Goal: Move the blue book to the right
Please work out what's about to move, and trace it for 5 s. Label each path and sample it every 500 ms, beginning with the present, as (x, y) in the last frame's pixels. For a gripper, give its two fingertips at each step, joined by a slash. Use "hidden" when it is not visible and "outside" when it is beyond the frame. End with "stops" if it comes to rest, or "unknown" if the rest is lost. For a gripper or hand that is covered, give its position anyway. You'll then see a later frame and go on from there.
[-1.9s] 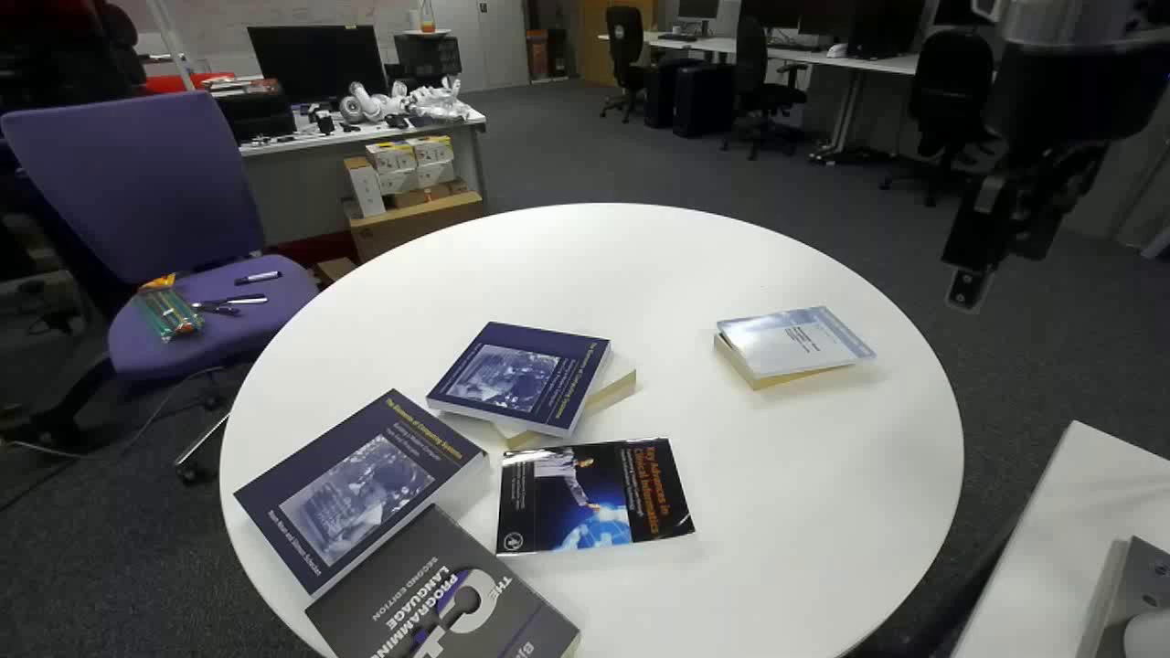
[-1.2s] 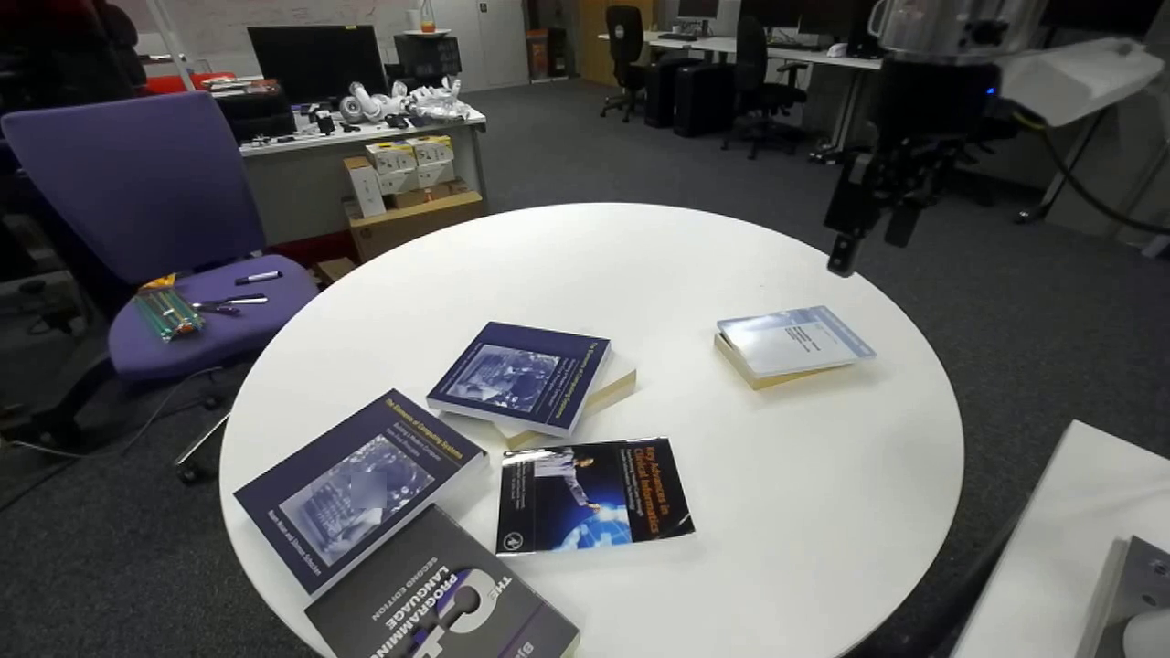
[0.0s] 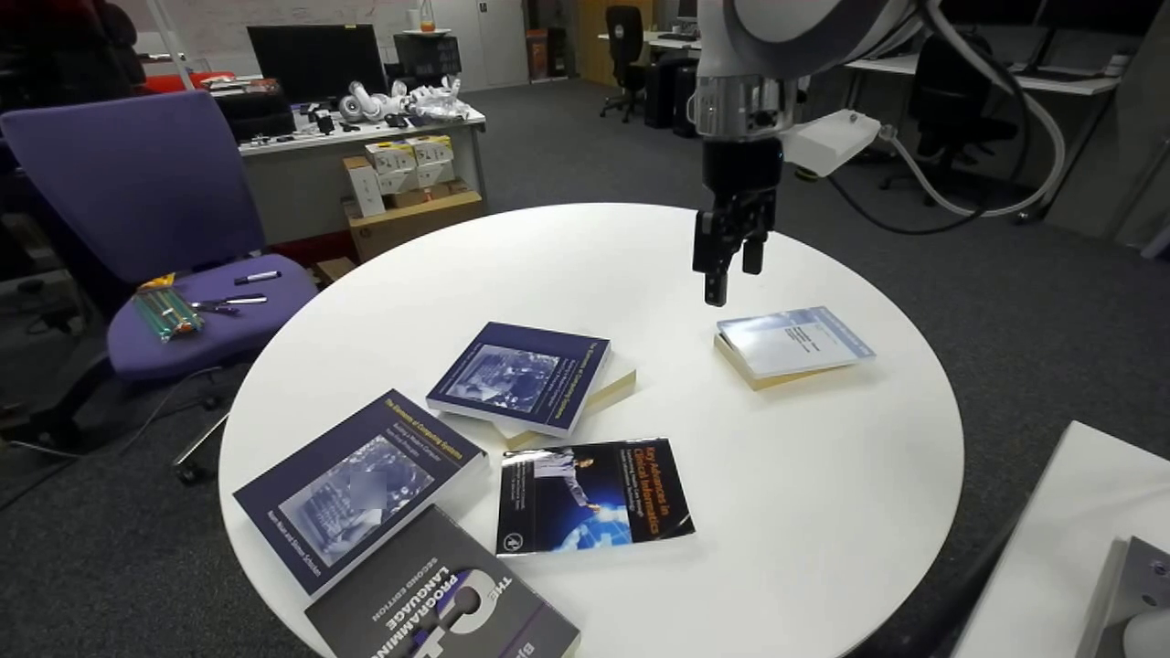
gripper: (749, 273)/(716, 303) (692, 297)/(665, 345) (605, 328)/(591, 389) (575, 354)/(552, 412) (578, 355)/(555, 414) (589, 363)/(569, 421) (582, 370)/(562, 427) (570, 378)/(551, 436) (562, 384)/(544, 441) (559, 375)/(541, 431) (559, 373)/(541, 429)

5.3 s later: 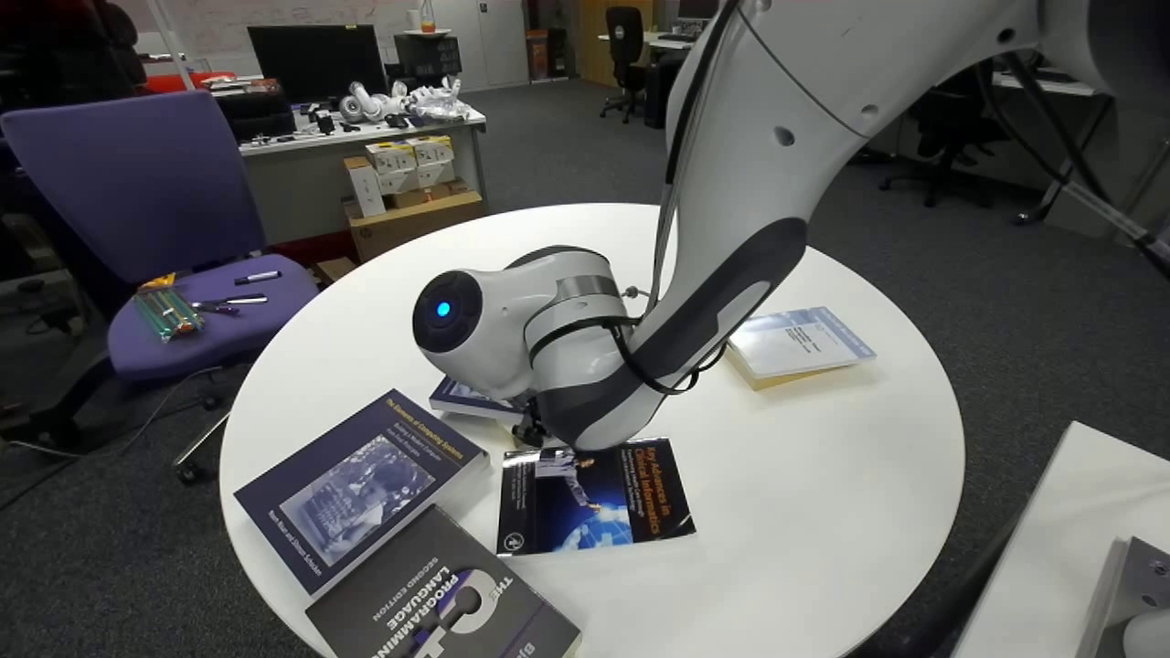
dark blue book: (523, 375) (525, 376) (526, 375) (523, 361) (519, 344) (527, 329) (540, 313) (545, 360) stops
gripper: (565, 372)/(548, 428) (579, 374)/(564, 430) (580, 385)/(571, 420) (569, 383)/(565, 398) (548, 366)/(544, 381) (526, 299)/(519, 313) (551, 231)/(543, 245) (600, 157)/(588, 173) (608, 211)/(575, 254) (598, 314)/(570, 366) (601, 341)/(575, 395)

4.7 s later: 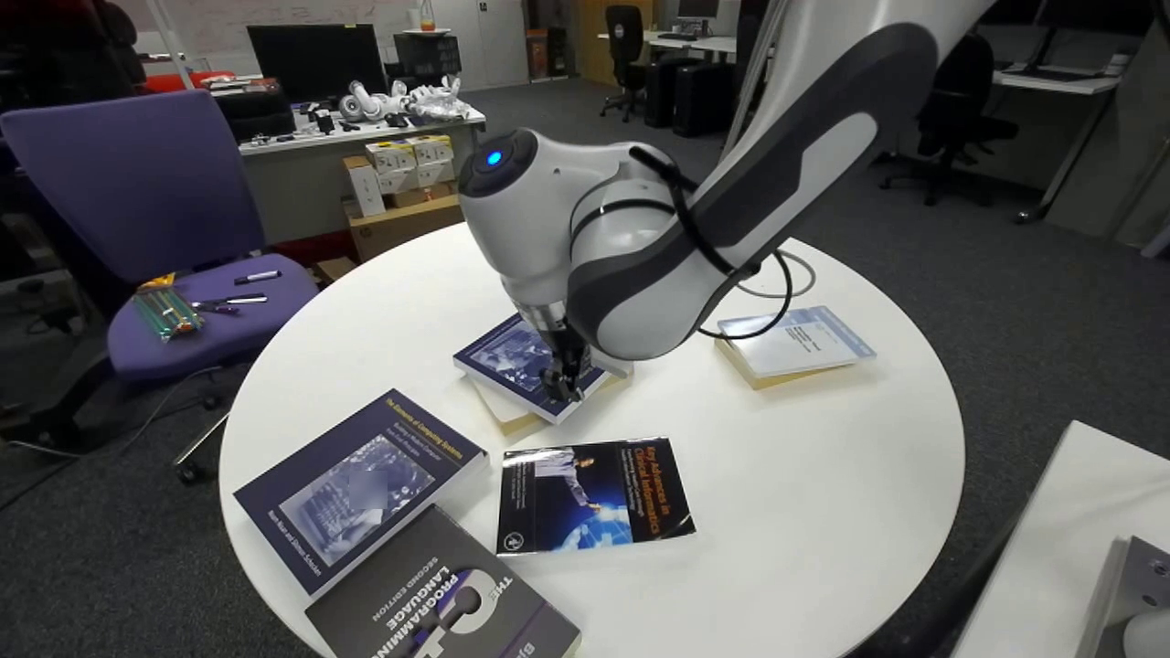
gripper: (602, 340)/(577, 394) (600, 341)/(575, 395) (601, 370)/(574, 424) (598, 368)/(572, 421) (589, 363)/(563, 416) (590, 363)/(566, 417) (577, 360)/(556, 413) (559, 371)/(537, 424) (562, 374)/(542, 427) (573, 362)/(558, 403) (567, 370)/(562, 384)

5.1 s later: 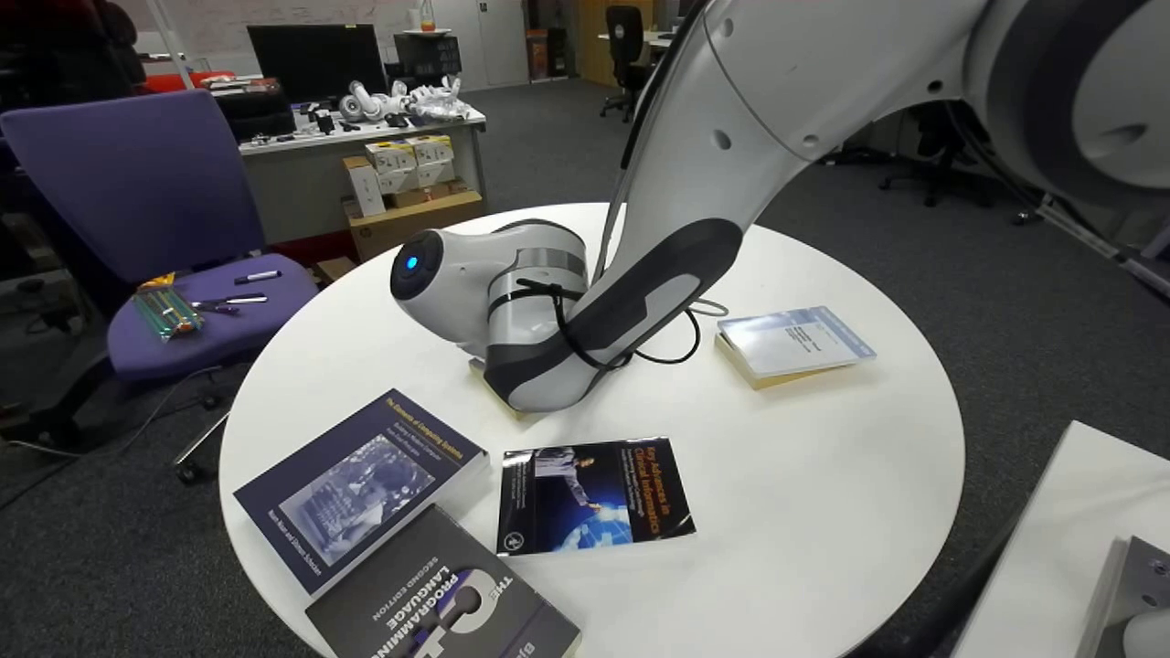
dark blue book: (543, 340) (543, 329) (552, 320) (585, 310) (629, 297) (638, 287) (622, 282) (653, 274) stops
gripper: (566, 369)/(561, 381) (562, 362)/(557, 373) (569, 337)/(565, 348) (610, 309)/(608, 321) (663, 263)/(662, 276) (669, 260)/(667, 272) (659, 258)/(656, 270) (693, 253)/(690, 264) (719, 264)/(716, 274) (708, 265)/(707, 275) (689, 272)/(689, 282)

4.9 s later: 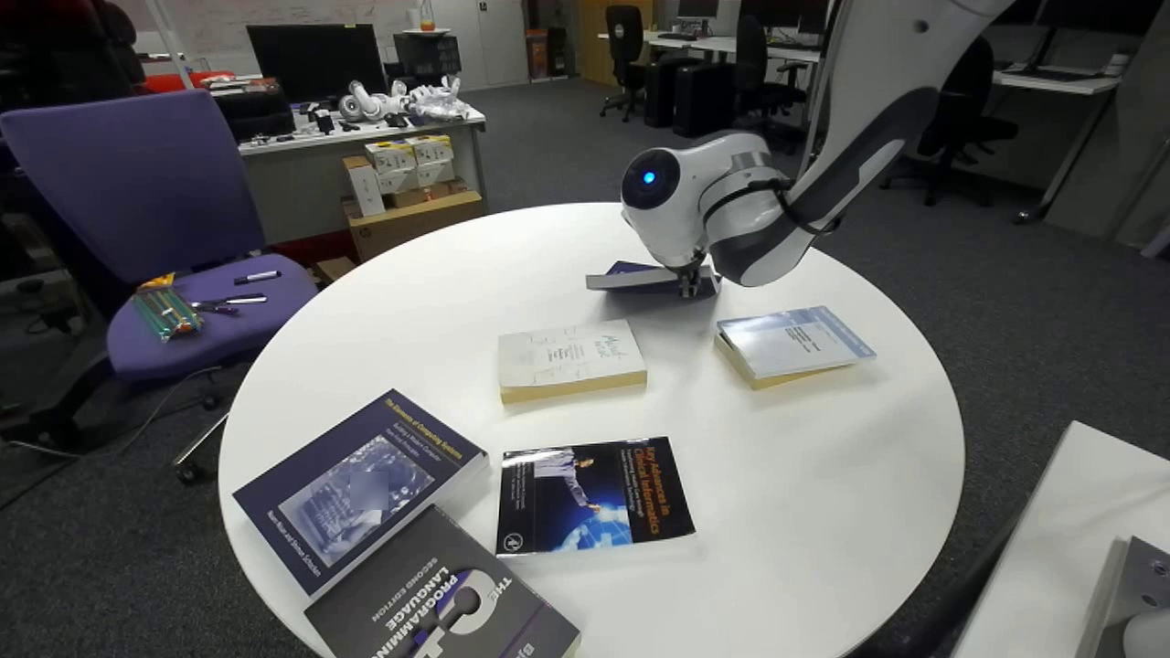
dark blue book: (654, 280) (613, 293) (620, 298) (664, 292) (702, 288) stops
gripper: (692, 271)/(692, 281) (661, 294)/(662, 304) (674, 303)/(676, 313) (740, 288)/(740, 297) (752, 303)/(753, 312) (721, 310)/(722, 330) (623, 343)/(622, 389) (632, 348)/(614, 390) (649, 338)/(620, 372) (651, 324)/(619, 356) (652, 321)/(619, 351)

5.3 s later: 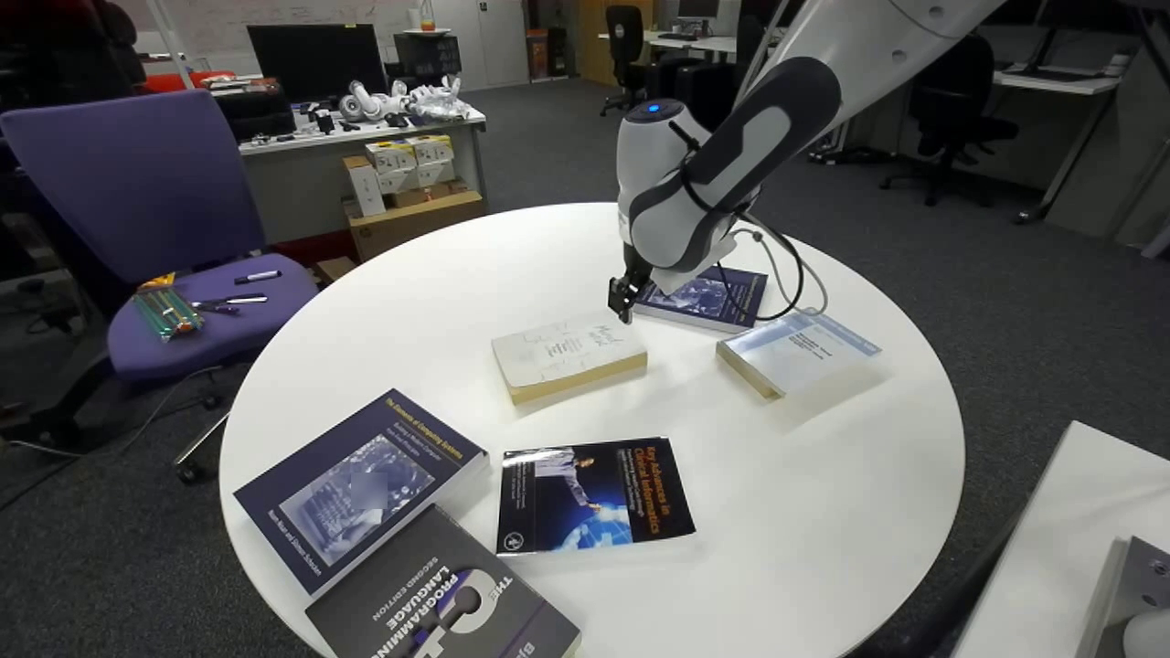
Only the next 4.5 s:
gripper: (662, 297)/(626, 323) (706, 258)/(668, 277) (733, 238)/(692, 251) (753, 237)/(711, 241) (755, 253)/(714, 253) (743, 255)/(702, 253) (732, 246)/(692, 241) (734, 256)/(695, 250) (719, 263)/(680, 257) (708, 265)/(670, 259)

